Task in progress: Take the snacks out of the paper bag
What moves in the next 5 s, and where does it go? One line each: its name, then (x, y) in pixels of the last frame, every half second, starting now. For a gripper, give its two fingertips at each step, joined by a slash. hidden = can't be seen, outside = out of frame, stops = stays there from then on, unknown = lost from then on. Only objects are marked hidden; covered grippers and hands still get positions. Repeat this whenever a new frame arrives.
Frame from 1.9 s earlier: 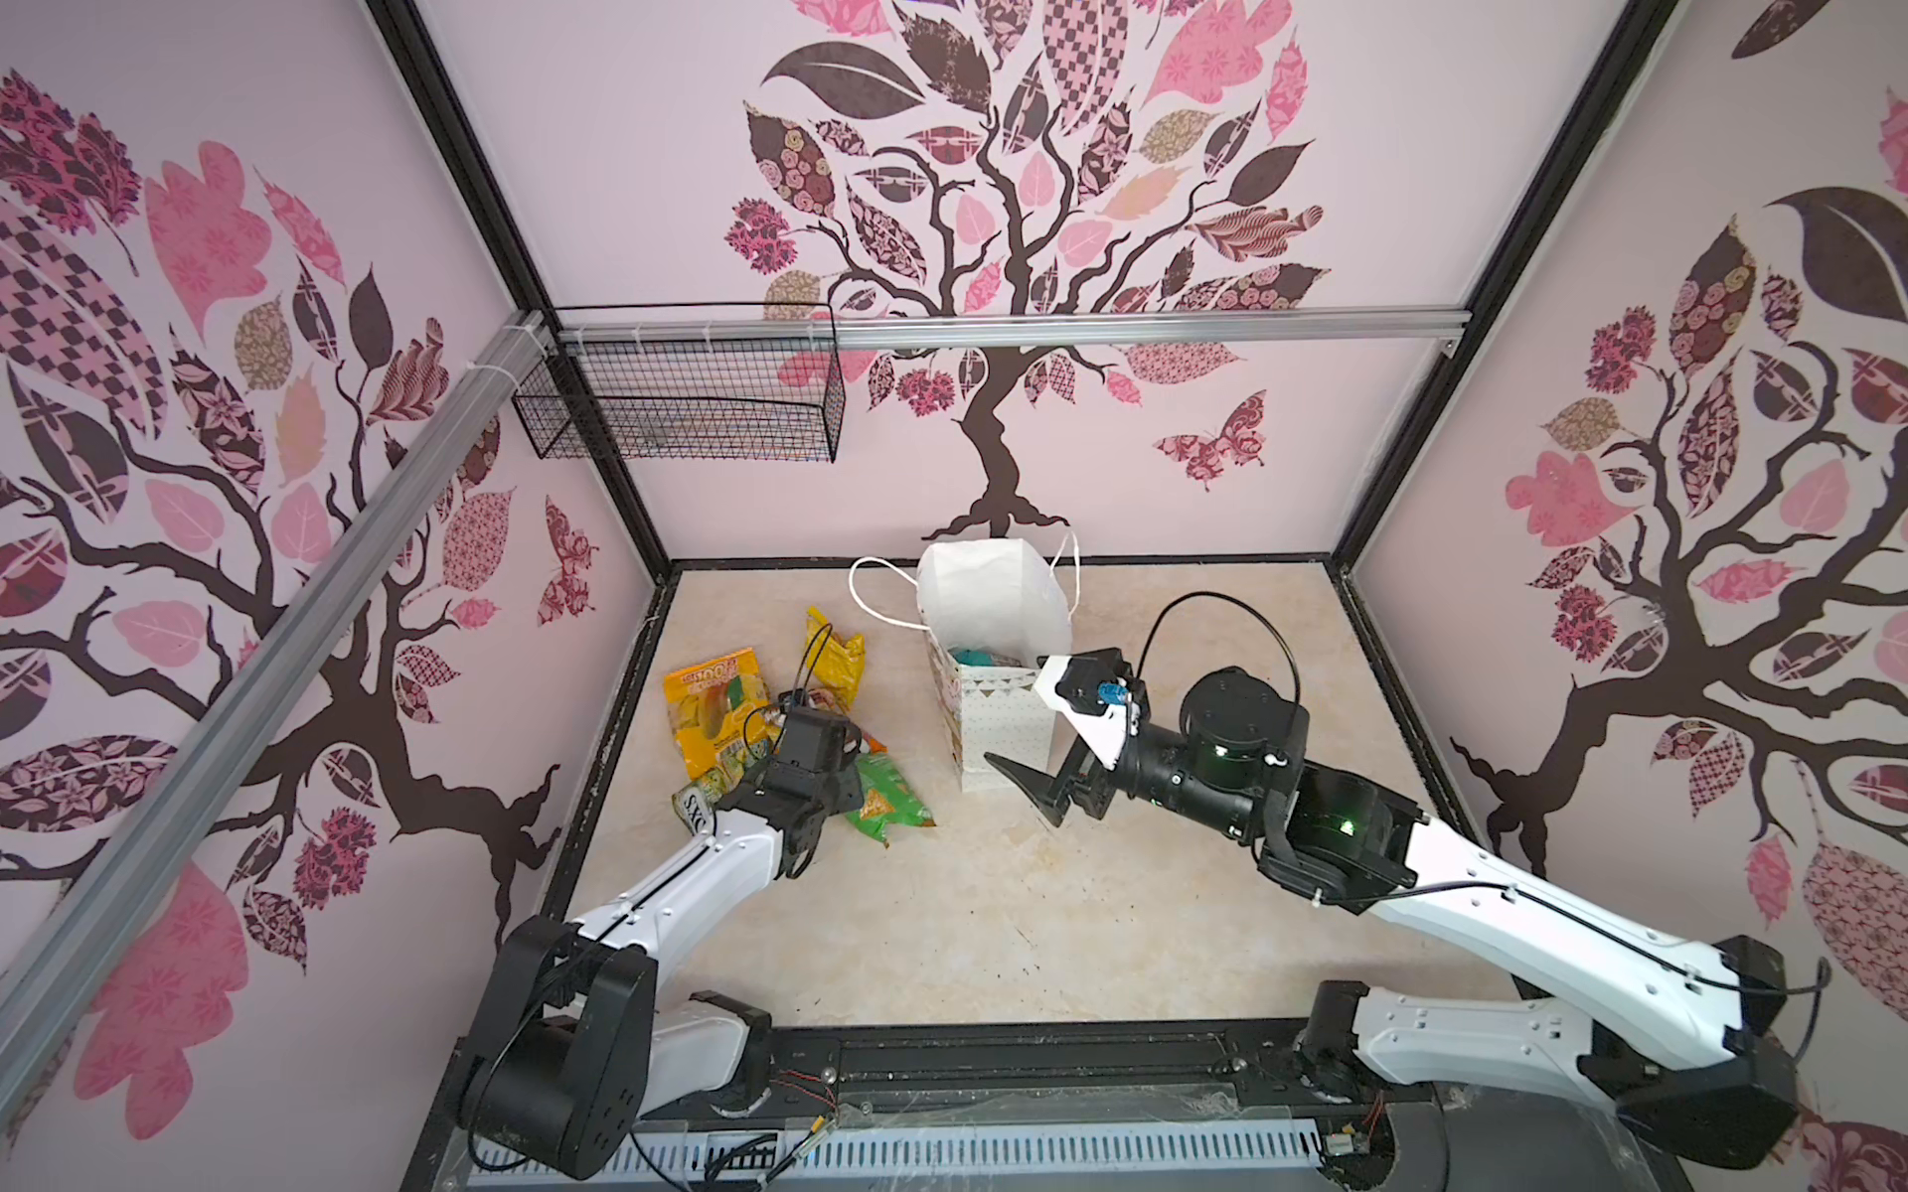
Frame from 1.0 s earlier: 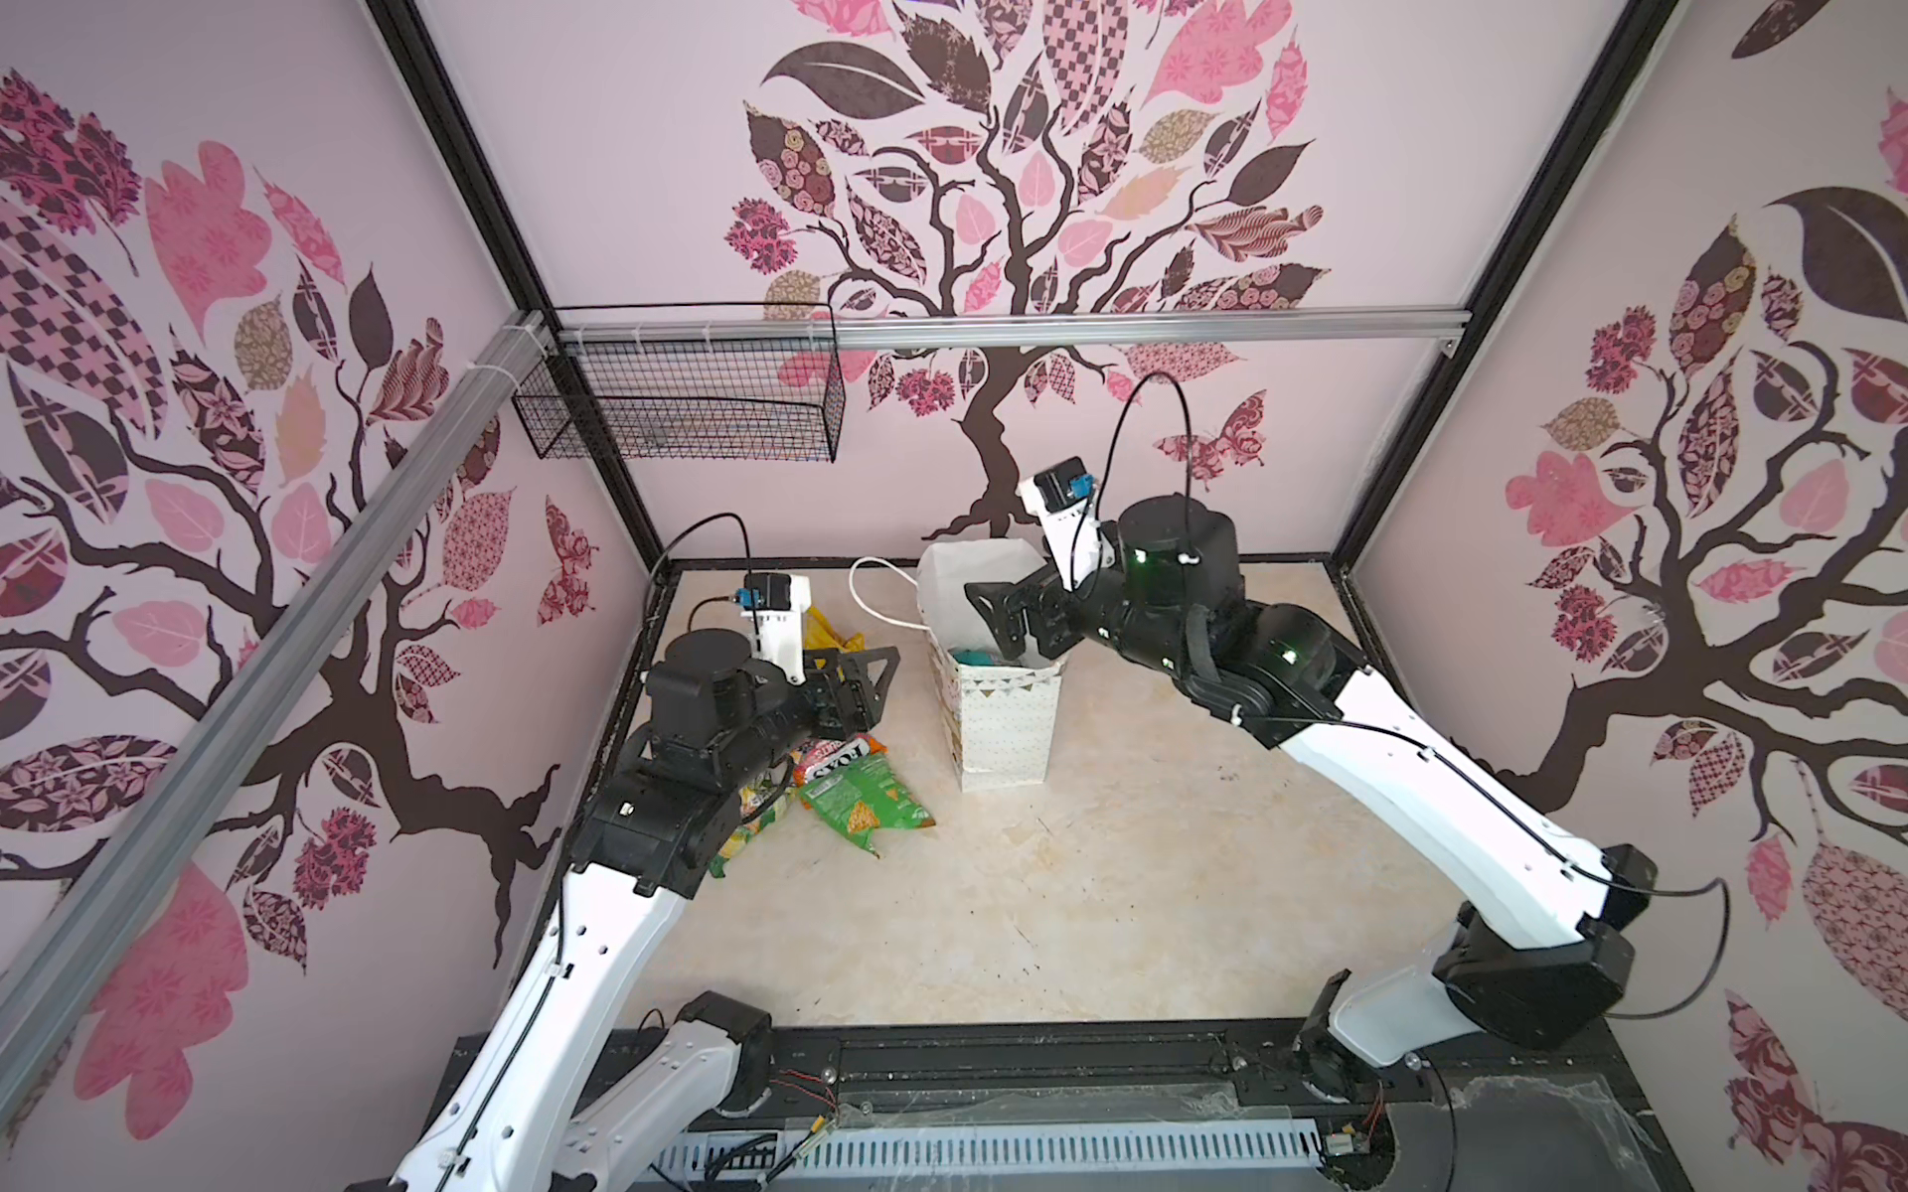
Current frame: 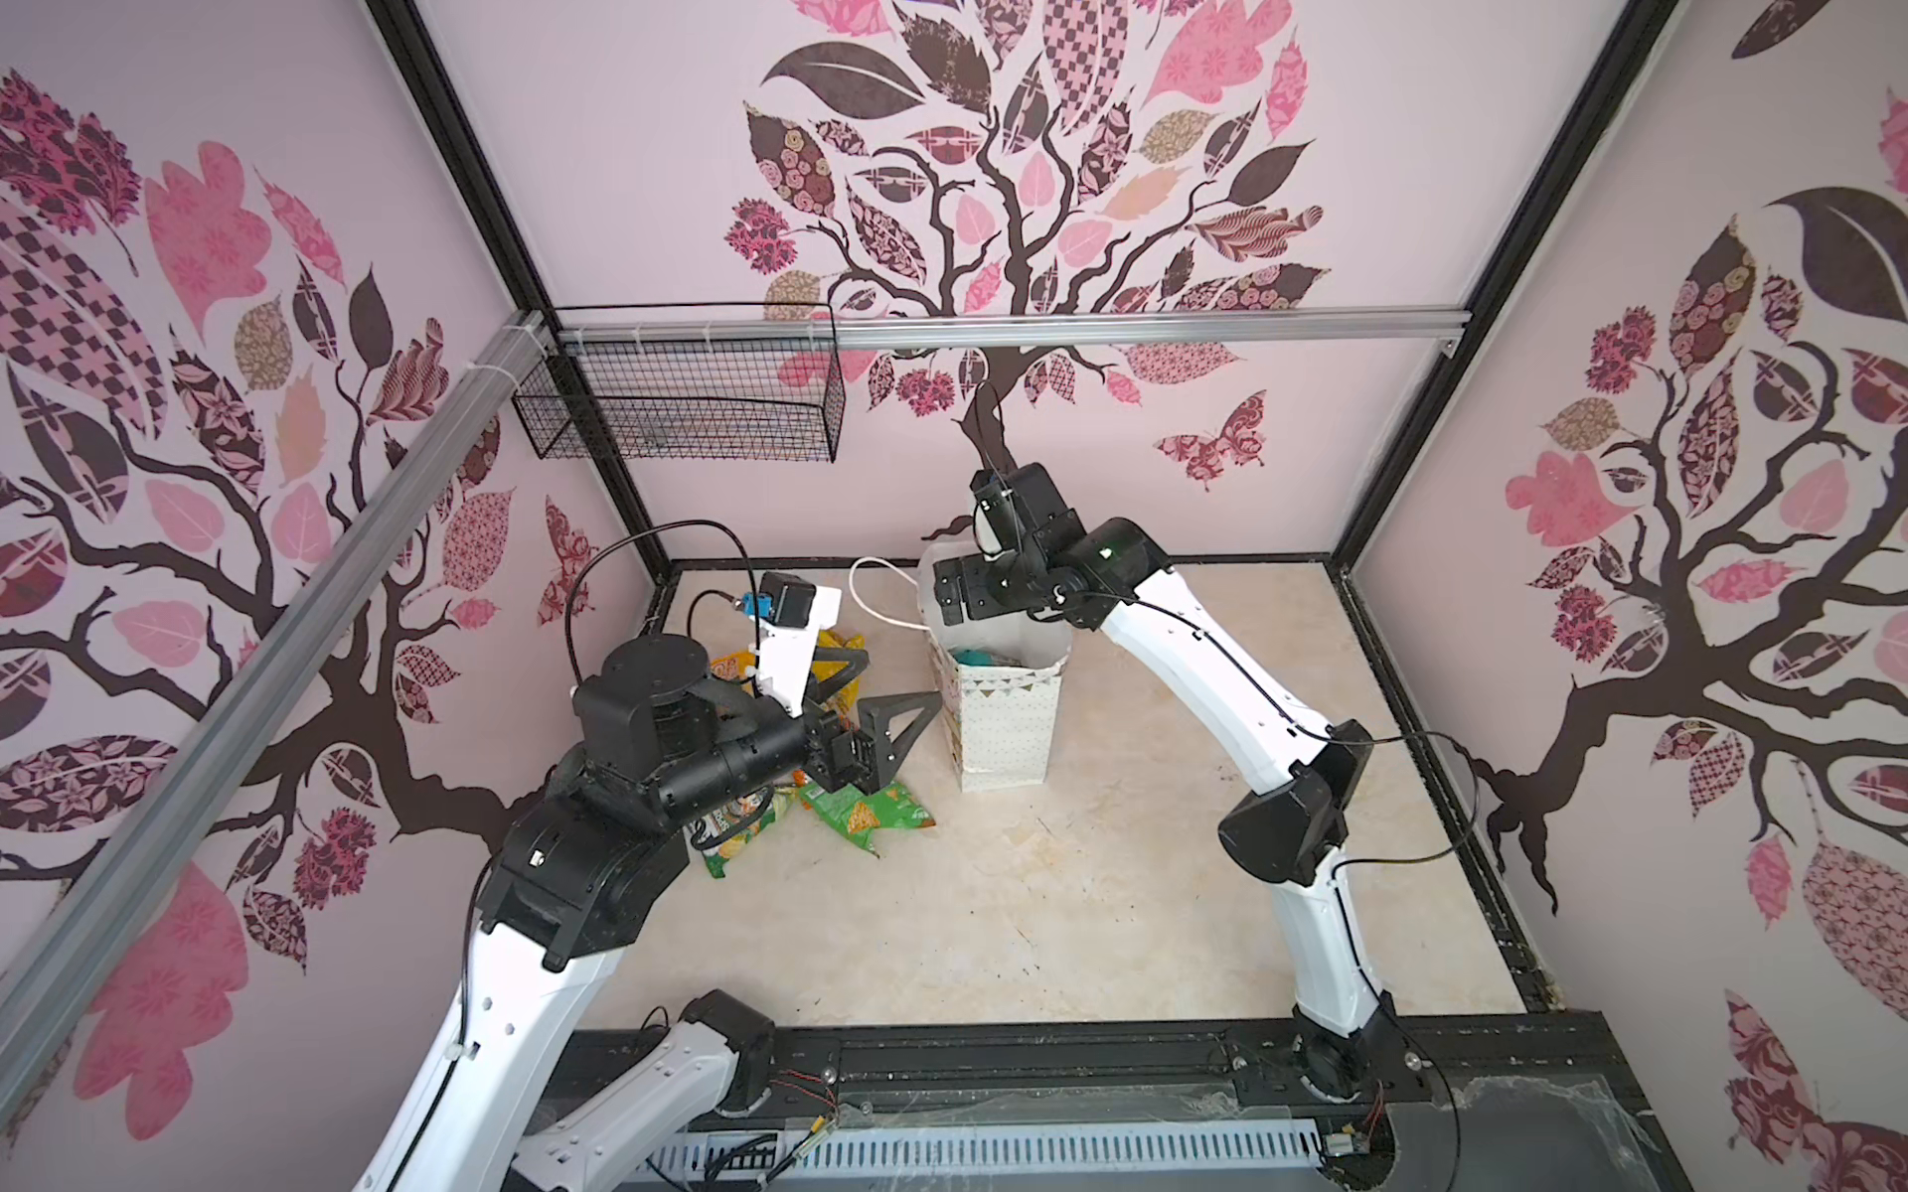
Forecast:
robot's right gripper: (936, 593)/(1009, 578) (927, 634)/(996, 618) (937, 676)/(1002, 661) (950, 711)/(1012, 697) (961, 722)/(1001, 714) (985, 714)/(987, 714) (985, 699)/(986, 699) (977, 650)/(979, 650) (978, 620)/(980, 619) (980, 595)/(983, 595) (953, 630)/(986, 625)

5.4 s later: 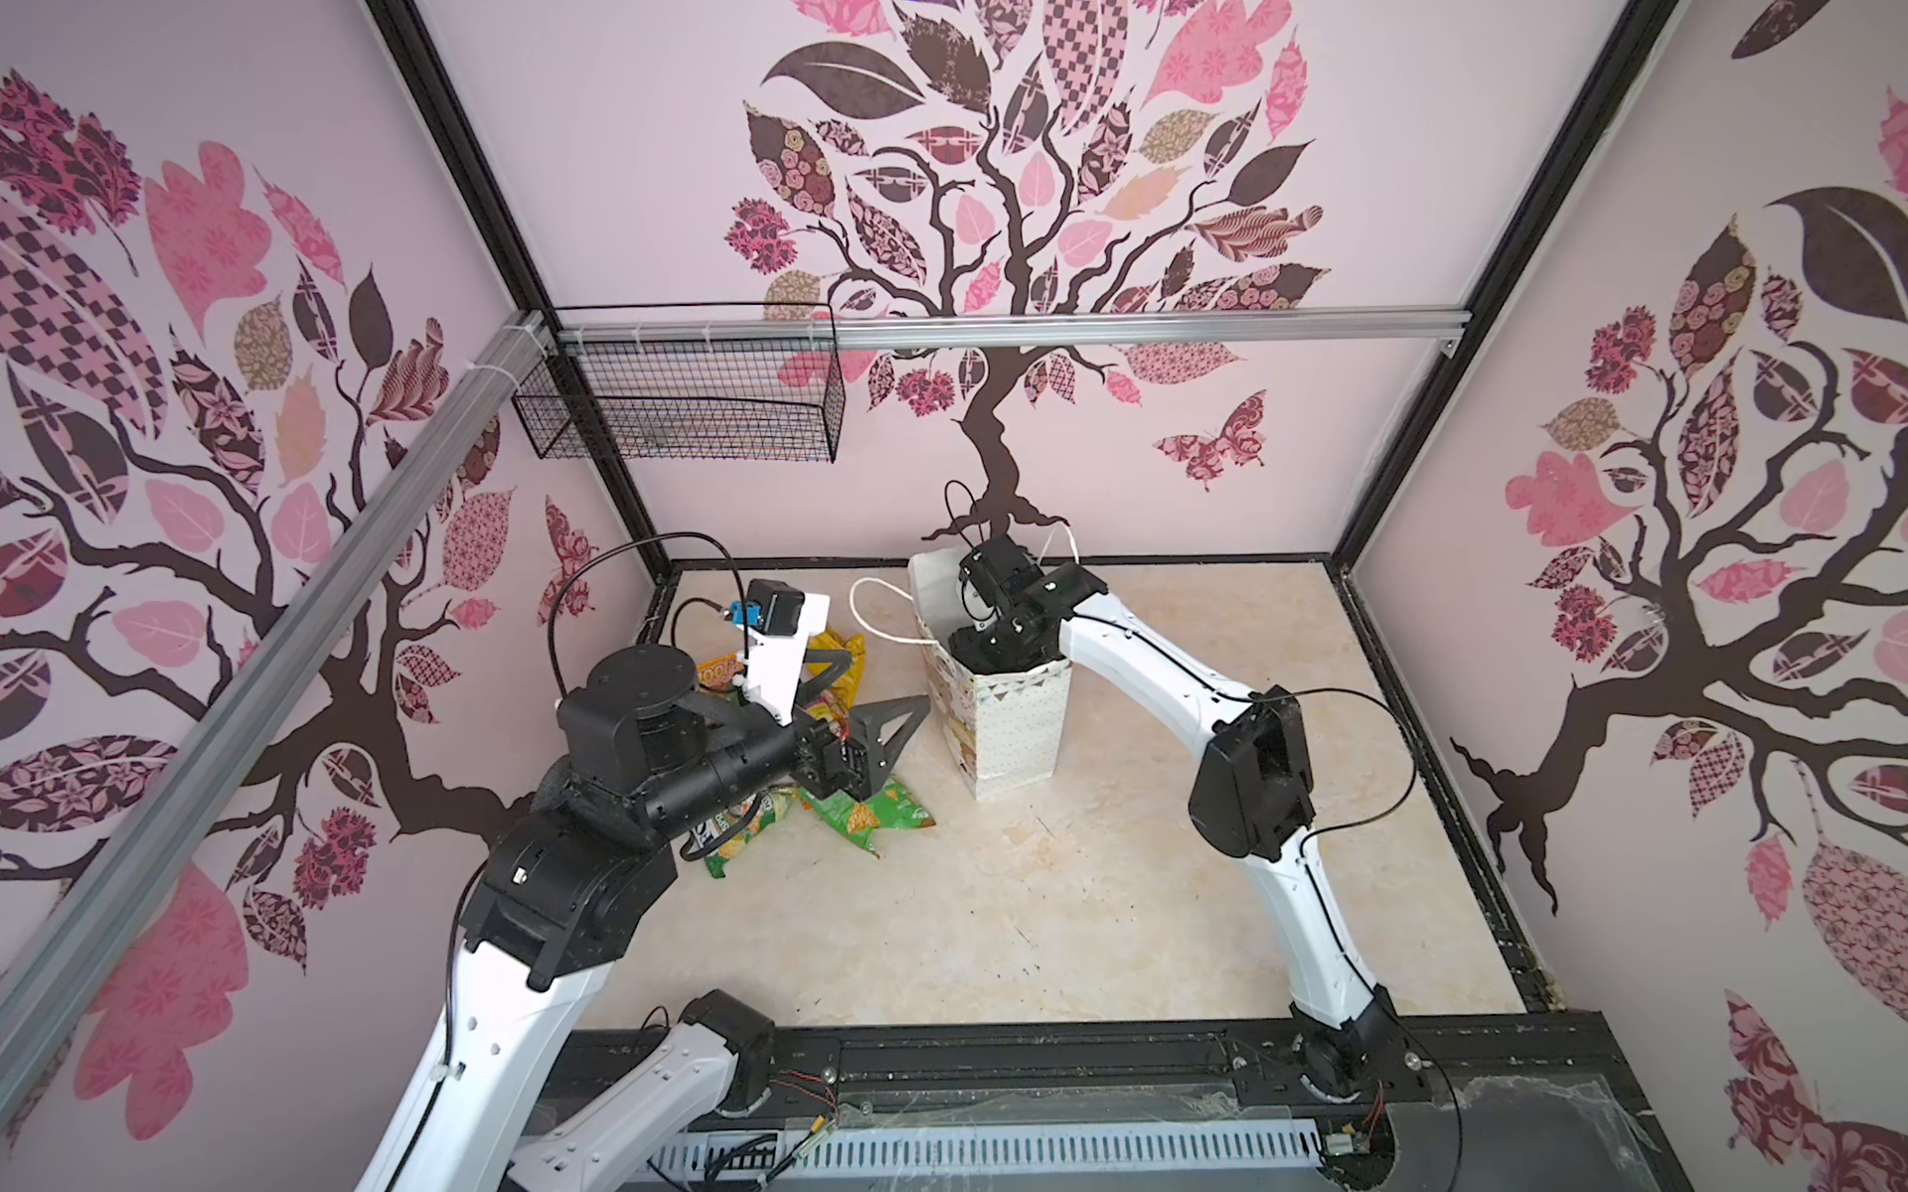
teal snack packet: hidden hidden hidden hidden hidden hidden (987, 623) (989, 591) (993, 563) (953, 567) (906, 623)
robot's left gripper: (853, 658)/(927, 703) (852, 658)/(926, 703) (852, 658)/(926, 703) (852, 658)/(926, 703) (852, 659)/(926, 703) (852, 659)/(926, 702) (852, 658)/(927, 700) (854, 657)/(928, 698) (843, 653)/(918, 676) (834, 643)/(907, 640) (842, 641)/(899, 630)
robot's right gripper: (953, 674)/(992, 666) (948, 725)/(1002, 709) (956, 728)/(1005, 714) (979, 718)/(993, 714) (985, 713)/(992, 711) (988, 684)/(995, 681) (986, 650)/(994, 648) (990, 613)/(999, 610) (998, 579)/(1006, 577) (962, 593)/(971, 587) (916, 664)/(924, 655)

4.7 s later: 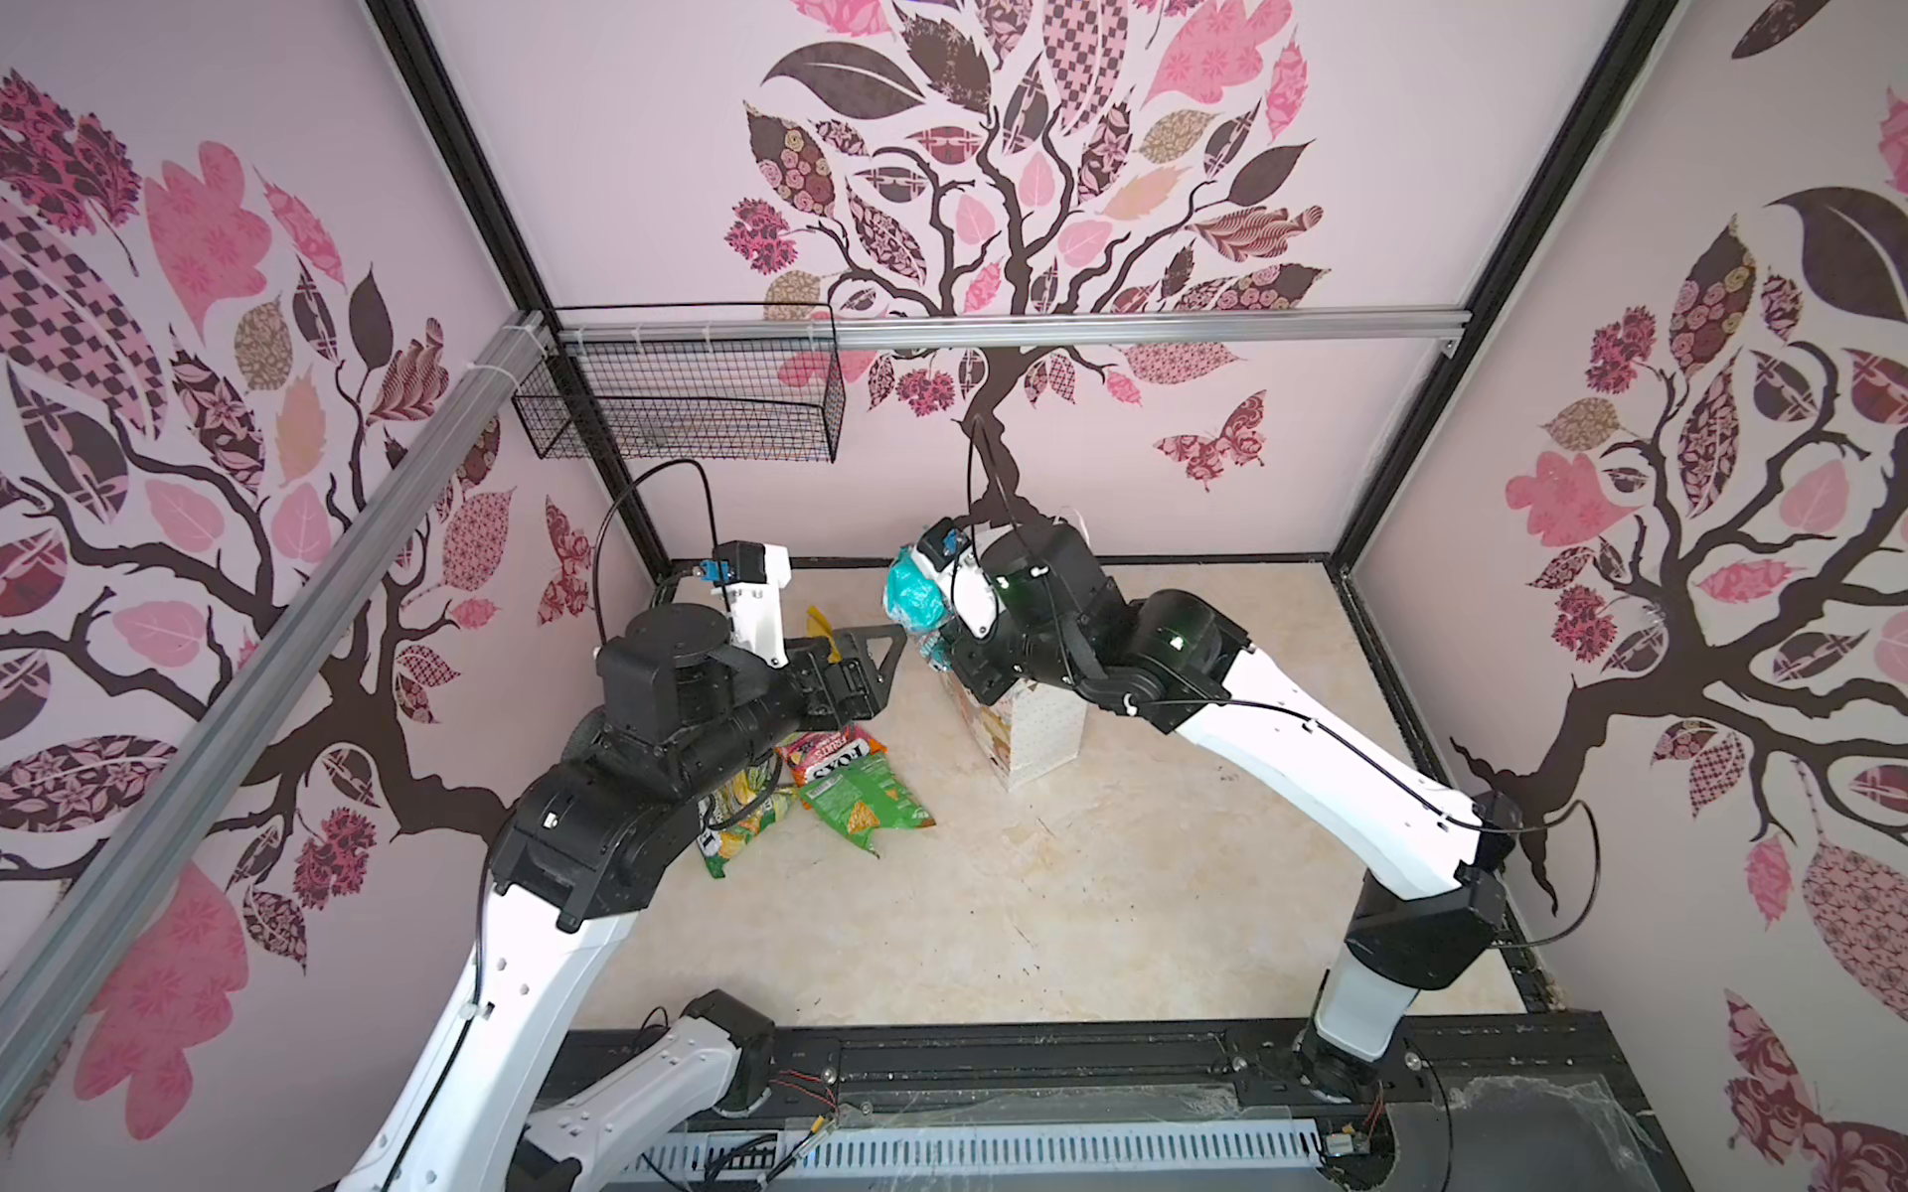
teal snack packet: (927, 605) (891, 635) (888, 644) (831, 700) (765, 773) (757, 811) (784, 828) (811, 846) stops
robot's left gripper: (830, 642)/(902, 633) (862, 640)/(899, 633) (871, 643)/(880, 641) (798, 680)/(807, 679) (745, 777)/(754, 772) (744, 813)/(751, 807) (780, 834)/(785, 828) (773, 862)/(786, 832) (714, 854)/(747, 796) (690, 728)/(756, 686) (766, 662)/(846, 676)
robot's right gripper: (943, 633)/(951, 625) (918, 668)/(925, 659) (906, 684)/(960, 622) (947, 683)/(1019, 607) (950, 680)/(1023, 605) (952, 681)/(1025, 605) (954, 680)/(1027, 605) (954, 679)/(1028, 605) (955, 678)/(1029, 605) (944, 576)/(1028, 525) (947, 560)/(1023, 532)

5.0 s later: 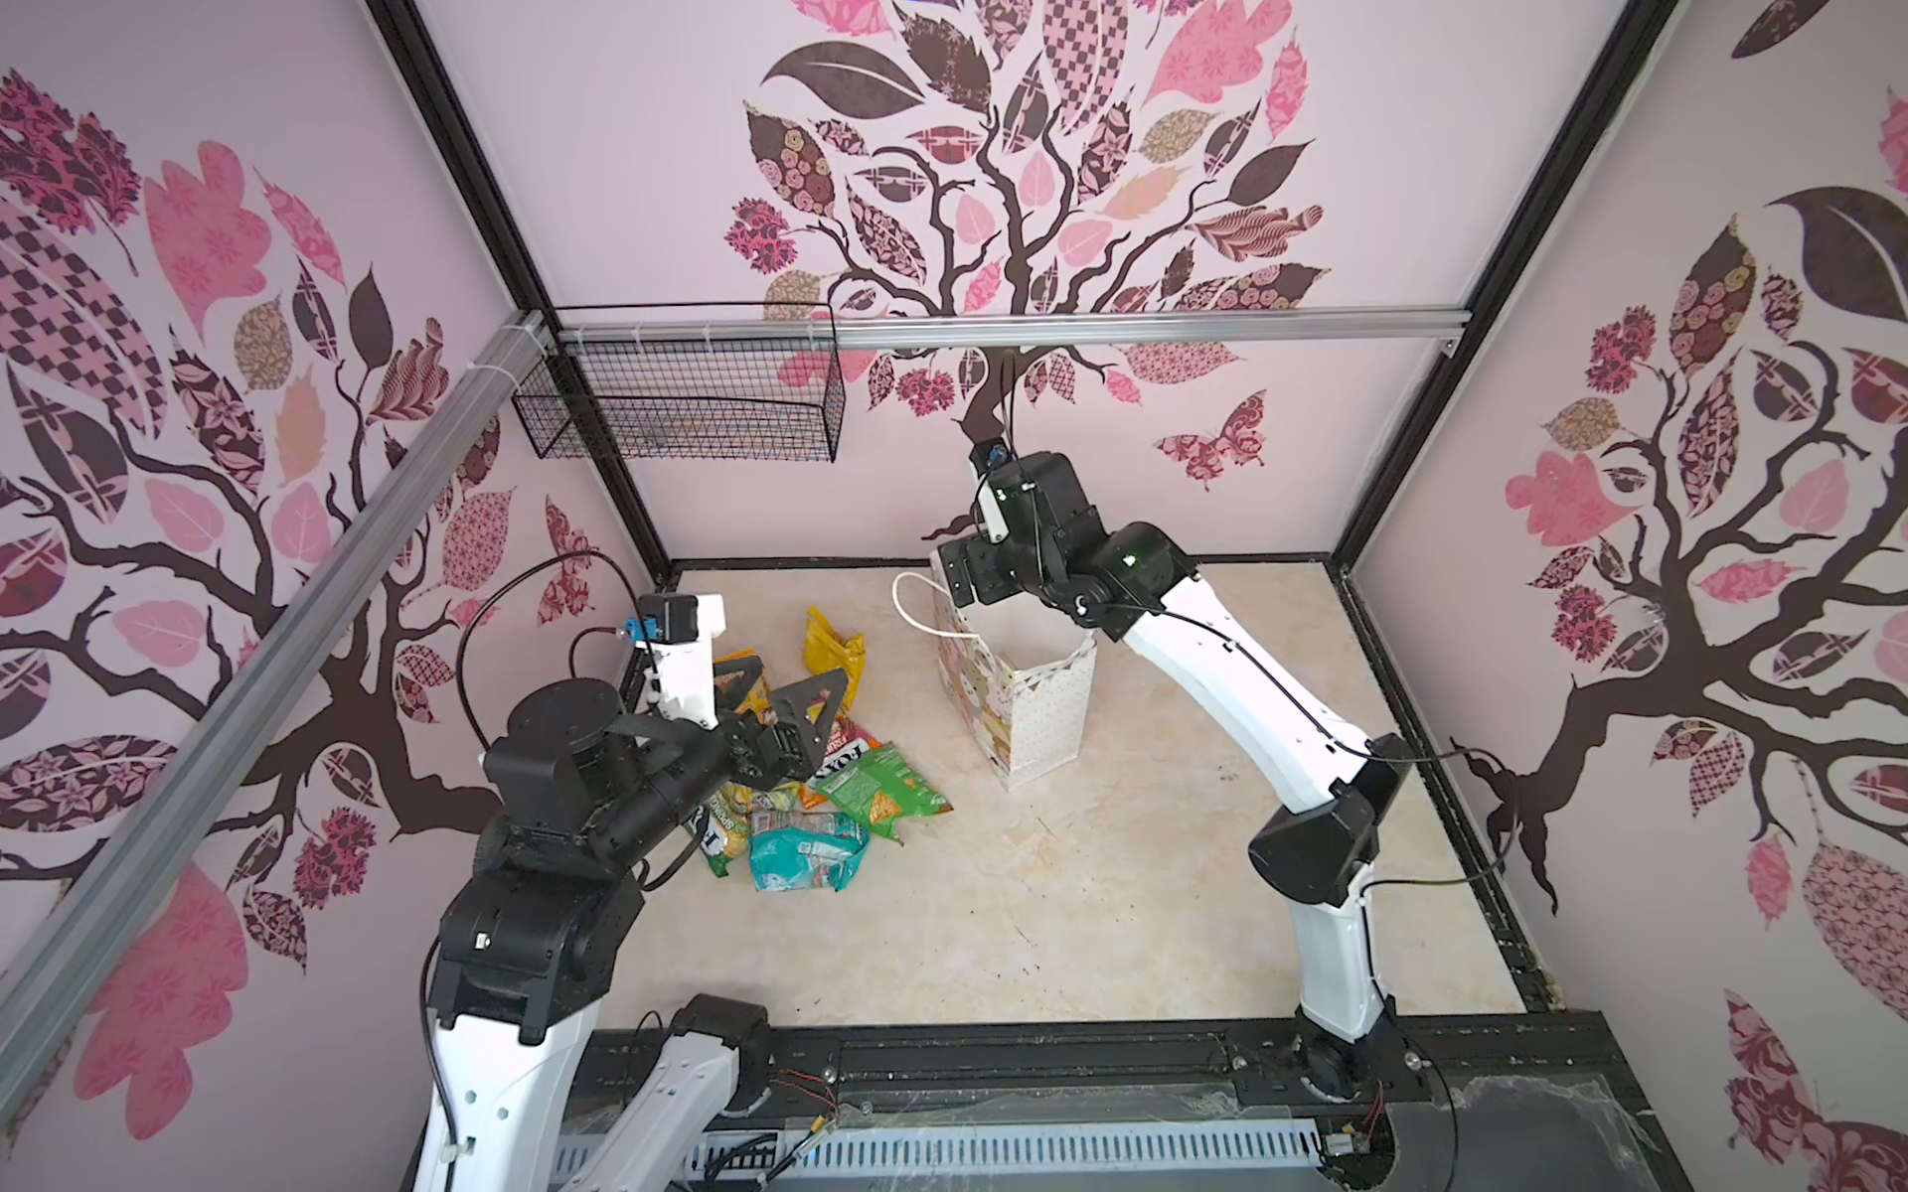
white patterned paper bag: (1011, 659) (1005, 664) (1004, 670) (1006, 674) (1008, 679) (1015, 674) (1023, 679) (1031, 685) (1033, 698) (1023, 696) (1012, 691)
robot's left gripper: (766, 662)/(846, 676) (802, 684)/(874, 719) (799, 688)/(872, 719) (796, 684)/(870, 712) (792, 678)/(867, 702) stops
robot's right gripper: (947, 560)/(1023, 532) (956, 626)/(1022, 604) (967, 692)/(1029, 668) (987, 769)/(1044, 745) (1015, 764)/(1033, 755) (1022, 740)/(1024, 739) (1019, 691)/(1021, 690) (1042, 759)/(1092, 730) (1054, 821)/(1102, 791) (1059, 806)/(1068, 800) (1019, 773)/(1058, 750)

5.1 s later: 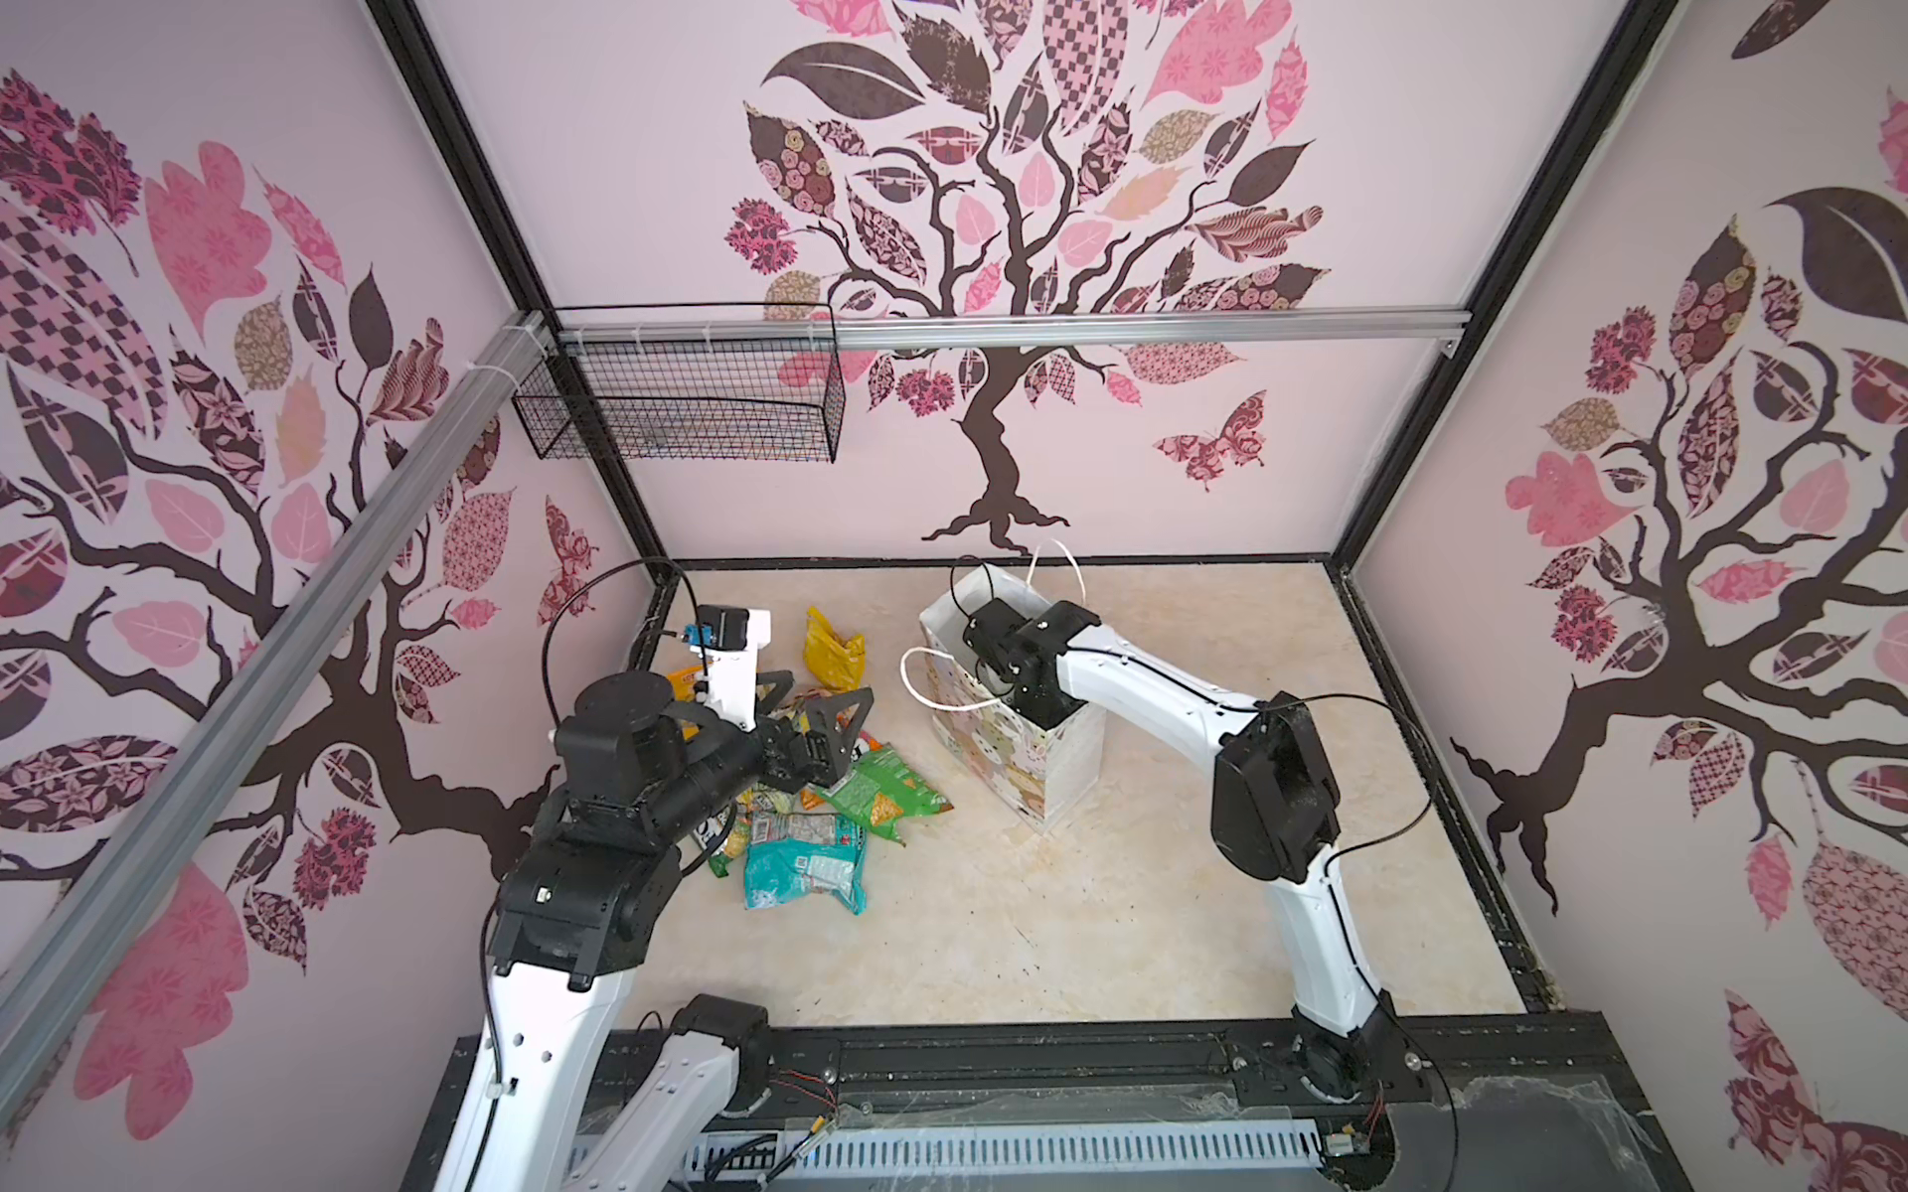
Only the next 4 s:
robot's left gripper: (795, 676)/(871, 696) (796, 677)/(871, 695) (795, 685)/(870, 701) (797, 687)/(871, 702) (797, 686)/(871, 699) (771, 681)/(851, 687) (669, 755)/(759, 729) (644, 771)/(723, 735) (707, 756)/(778, 735)
robot's right gripper: (1012, 757)/(1053, 735) (971, 735)/(1026, 711) (945, 724)/(998, 702) (943, 730)/(990, 708) (981, 720)/(983, 719) (970, 616)/(1012, 601) (1159, 654)/(1247, 644) (1229, 734)/(1307, 745) (1234, 716)/(1308, 730)

